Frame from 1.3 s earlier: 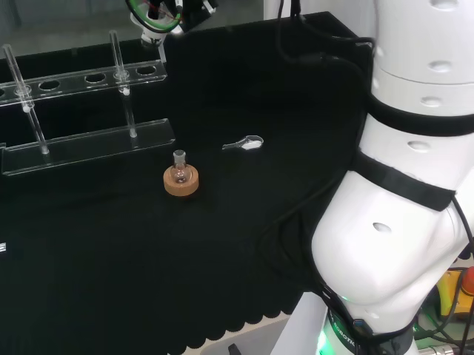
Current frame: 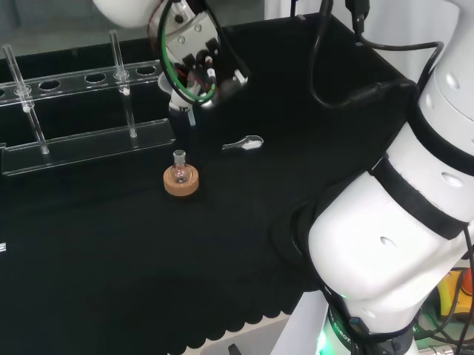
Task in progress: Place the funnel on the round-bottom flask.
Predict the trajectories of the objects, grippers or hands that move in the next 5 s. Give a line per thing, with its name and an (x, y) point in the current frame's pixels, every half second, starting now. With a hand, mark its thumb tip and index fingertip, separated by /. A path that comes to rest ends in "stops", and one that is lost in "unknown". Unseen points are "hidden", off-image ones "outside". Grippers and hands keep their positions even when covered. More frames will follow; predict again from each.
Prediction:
translucent plastic funnel: (178, 91) (172, 102) (167, 113) (167, 116) (169, 121) (169, 121) (169, 122) (167, 126) (167, 128) (166, 130) (165, 132)
five-fingered robot hand: (177, 109)/(193, 95) (172, 121)/(187, 106) (166, 131)/(182, 117) (167, 134)/(182, 120) (169, 138)/(184, 124) (169, 138)/(184, 124) (168, 139)/(184, 125) (167, 142)/(182, 128) (167, 144)/(182, 130) (165, 146)/(181, 132) (164, 148)/(180, 134)

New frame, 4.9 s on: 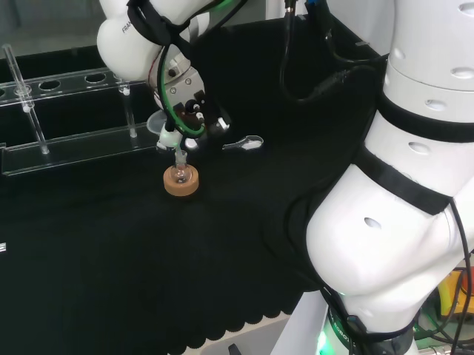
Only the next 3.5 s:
five-fingered robot hand: (164, 147)/(180, 133) (163, 149)/(179, 135) (162, 151)/(178, 137) (160, 154)/(177, 140) (159, 156)/(176, 142) (161, 154)/(179, 140) (150, 158)/(171, 143) (147, 158)/(171, 141)

